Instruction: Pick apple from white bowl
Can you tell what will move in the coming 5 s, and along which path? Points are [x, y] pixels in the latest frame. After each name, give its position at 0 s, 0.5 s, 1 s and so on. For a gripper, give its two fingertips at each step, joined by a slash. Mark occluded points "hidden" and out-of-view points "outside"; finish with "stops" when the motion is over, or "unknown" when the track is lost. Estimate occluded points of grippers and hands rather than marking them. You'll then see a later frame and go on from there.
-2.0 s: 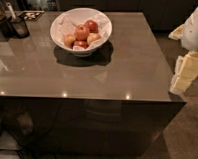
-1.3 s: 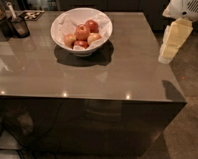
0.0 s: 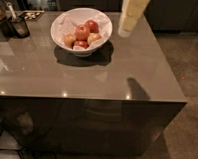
robot gripper: [123, 35]/[123, 28] [108, 26]/[108, 19] [97, 20]/[98, 15] [92, 16]/[93, 11] [91, 13]/[92, 8] [87, 16]/[88, 11] [79, 23]/[81, 17] [75, 31]/[78, 24] [72, 34]/[75, 27] [72, 42]/[75, 33] [74, 43]/[78, 33]

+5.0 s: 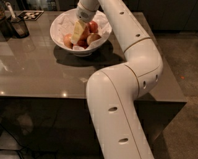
robot gripper: [74, 43]/[78, 33] [82, 44]/[85, 32] [79, 44]/[83, 32] [76, 44]/[80, 32] [75, 45]/[80, 32] [75, 46]/[80, 32] [75, 45]/[80, 33] [75, 43]/[80, 33] [75, 42]/[79, 33] stops

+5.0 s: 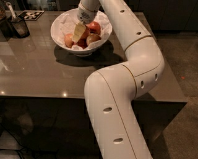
red apple: [83, 32] [82, 31] [80, 29] [82, 31] [82, 32] stops
robot gripper: [75, 41]/[79, 32] [75, 37]/[78, 31] [73, 33]/[76, 27] [73, 21]/[75, 18] [72, 16]/[74, 15] [72, 17]/[74, 15] [72, 17]/[74, 15] [71, 22]/[74, 17] [70, 26]/[73, 19] [70, 31]/[74, 22] [74, 34]/[78, 25]

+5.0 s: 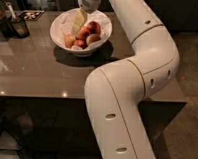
red apple: [83, 33] [83, 33] [83, 33] [83, 33] [83, 33] [83, 33] [82, 32] [82, 32] [76, 28] [71, 24] [69, 21]
robot gripper: [74, 34]/[78, 25] [72, 38]/[77, 28] [72, 39]/[77, 29] [72, 41]/[78, 31] [74, 41]/[80, 31] [77, 40]/[82, 31] [78, 39]/[83, 30] [77, 38]/[82, 29] [72, 34]/[77, 25] [67, 30]/[73, 21] [65, 27]/[71, 18]

